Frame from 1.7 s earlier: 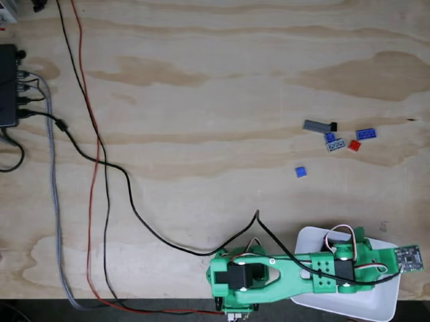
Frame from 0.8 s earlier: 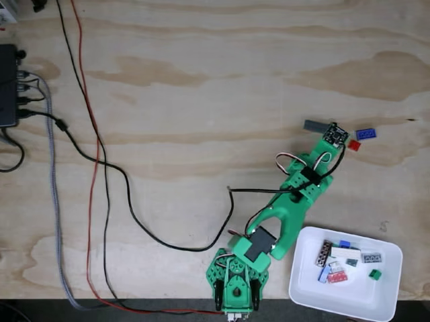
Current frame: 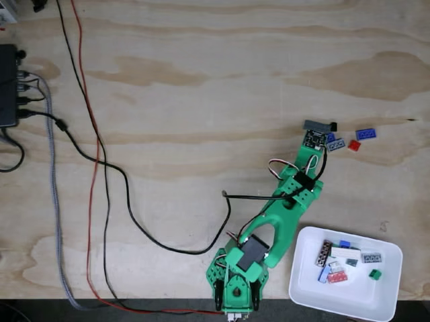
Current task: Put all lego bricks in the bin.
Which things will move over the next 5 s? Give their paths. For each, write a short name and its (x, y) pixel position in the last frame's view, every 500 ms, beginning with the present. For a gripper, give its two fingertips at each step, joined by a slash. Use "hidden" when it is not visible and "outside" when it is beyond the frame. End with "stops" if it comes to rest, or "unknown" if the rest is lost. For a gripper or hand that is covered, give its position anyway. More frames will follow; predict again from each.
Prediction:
long gray lego brick: (317, 126) (317, 126) (317, 126) (317, 126) (317, 126) hidden hidden hidden hidden hidden (359, 272)
small blue lego brick: (330, 138) (330, 138) (330, 138) (330, 138) (330, 138) hidden hidden hidden hidden hidden (333, 149)
gripper: (302, 183)/(291, 179) (308, 176)/(299, 172) (312, 175)/(309, 172) (350, 267)/(347, 259) (351, 183)/(341, 159) (308, 144)/(309, 126) (319, 139)/(320, 134) (325, 172)/(325, 168) (366, 275)/(365, 269) (369, 243)/(358, 210) (348, 175)/(328, 157)

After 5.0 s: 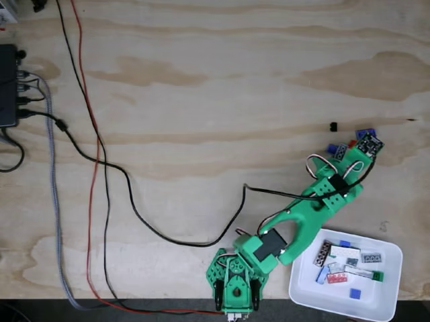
small blue lego brick: (333, 149) hidden hidden hidden hidden hidden (331, 261) stops
gray 2x4 lego brick: (341, 152) hidden hidden hidden hidden hidden (369, 266) stops
blue 2x4 lego brick: (365, 134) hidden (365, 134) (365, 134) (365, 134) (365, 134) (365, 134) (365, 133) (369, 131) (374, 132) (374, 132)
gripper: (348, 177)/(329, 159) (351, 164)/(332, 148) (353, 157)/(337, 144) (351, 158)/(342, 151) (379, 214)/(374, 202) (382, 282)/(377, 259) (389, 232)/(386, 214) (364, 171)/(360, 155) (362, 151)/(356, 137) (360, 162)/(359, 160) (353, 162)/(346, 149)

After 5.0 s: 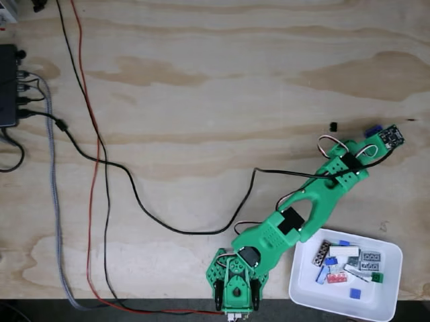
gripper: (353, 162)/(346, 149) (342, 163)/(340, 159) (366, 238)/(365, 233) (375, 271)/(367, 239) (368, 161)/(355, 145) (344, 133)/(327, 123) (345, 143)/(331, 132) (348, 132)/(346, 130) (388, 197)/(386, 194) (385, 288)/(382, 277) (409, 227)/(402, 206)

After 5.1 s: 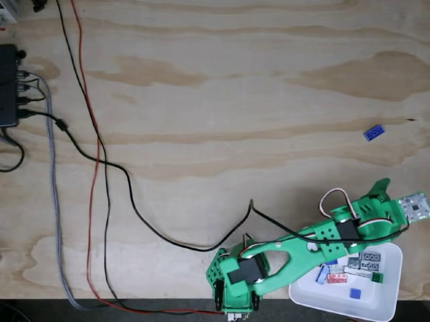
blue square lego brick: (355, 294) (355, 294) (355, 294) (355, 294) (355, 294) hidden (354, 284) (351, 259) (349, 239) (349, 239) (338, 238)
long gray lego brick: (357, 273) (357, 273) (357, 273) (357, 273) (357, 273) hidden hidden hidden (351, 229) (351, 229) (339, 228)
small blue lego brick: (331, 261) (331, 261) (331, 261) (331, 261) (331, 261) hidden hidden hidden (335, 215) (335, 215) (326, 213)
gray 2x4 lego brick: (369, 266) (369, 266) (369, 266) (369, 266) (369, 266) hidden hidden hidden (368, 228) (368, 228) (356, 227)
red square lego brick: hidden hidden (332, 240) (332, 240) (332, 240) (332, 240) (333, 232) (335, 212) (337, 196) hidden (327, 195)
small black lego brick: hidden hidden (312, 254) (312, 254) (312, 254) (312, 254) (312, 244) (312, 220) (312, 200) hidden (296, 197)
blue 2x4 lego brick: (374, 132) (374, 132) (374, 132) (376, 135) (378, 138) hidden hidden hidden (318, 192) (318, 192) (301, 190)
white plastic bin: (345, 274) (345, 274) (345, 274) (345, 274) (345, 274) (345, 274) (345, 265) (343, 243) (341, 225) (341, 225) (329, 223)
gripper: (407, 209)/(398, 186) (362, 156)/(351, 139) (365, 149)/(353, 133) (383, 143)/(374, 132) (387, 169)/(385, 166) (344, 295)/(342, 290) (342, 260)/(334, 232) (308, 155)/(307, 155) (297, 178)/(297, 178) (308, 218)/(291, 197) (287, 211)/(287, 211)

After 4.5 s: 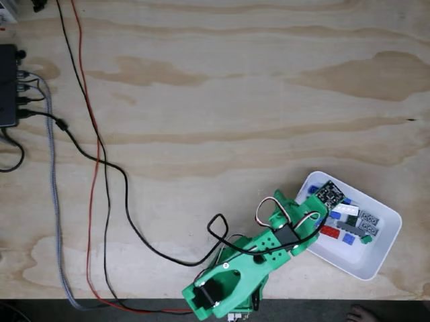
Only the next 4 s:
blue square lego brick: (349, 239) (338, 238) (346, 240) (357, 242) (360, 243) (363, 244) stops
long gray lego brick: (351, 229) (339, 228) (344, 231) (353, 233) (355, 235) (358, 236) stops
small blue lego brick: (335, 215) (326, 213) (329, 218) (337, 223) (340, 225) (342, 227) stops
gray 2x4 lego brick: (368, 228) (356, 227) (359, 227) (369, 228) (371, 228) stops
red square lego brick: hidden (327, 195) (326, 199) (331, 204) (332, 206) (333, 208) stops
small black lego brick: hidden (296, 197) hidden hidden hidden (313, 222) stops
blue 2x4 lego brick: (318, 192) (301, 190) (307, 199) (312, 207) (313, 210) (313, 213) stops
white plastic bin: (341, 225) (329, 223) (334, 227) (344, 233) (346, 235) (348, 237) stops
gripper: (308, 218)/(291, 197) (287, 211)/(287, 211) (285, 230)/(285, 230) (303, 248)/(303, 248) (308, 247)/(286, 228) (284, 162)/(260, 152) (266, 174)/(241, 164) (249, 198)/(226, 190) (248, 198)/(225, 190)

